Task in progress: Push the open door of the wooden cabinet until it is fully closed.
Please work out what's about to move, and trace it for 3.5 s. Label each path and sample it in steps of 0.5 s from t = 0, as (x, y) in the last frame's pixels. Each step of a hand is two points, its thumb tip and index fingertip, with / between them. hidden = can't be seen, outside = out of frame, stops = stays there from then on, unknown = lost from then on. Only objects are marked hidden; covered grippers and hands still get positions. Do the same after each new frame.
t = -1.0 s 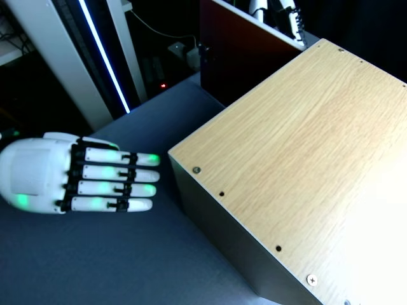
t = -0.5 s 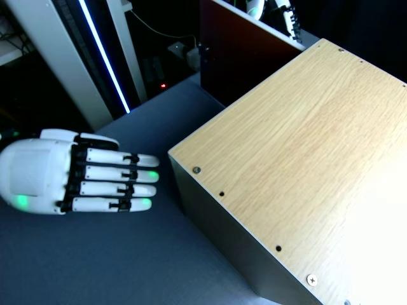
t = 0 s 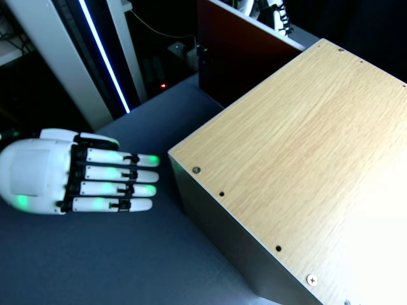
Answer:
red-brown cabinet door: (244, 70) (234, 76) (228, 83) (221, 97) (219, 104) (226, 128) hidden hidden
right white robot hand: (243, 20)/(280, 46) (231, 23)/(268, 52) (226, 30)/(259, 58) (216, 44)/(248, 67) (212, 55)/(242, 79) (213, 78)/(235, 98) (220, 75)/(249, 100) (219, 53)/(249, 91)

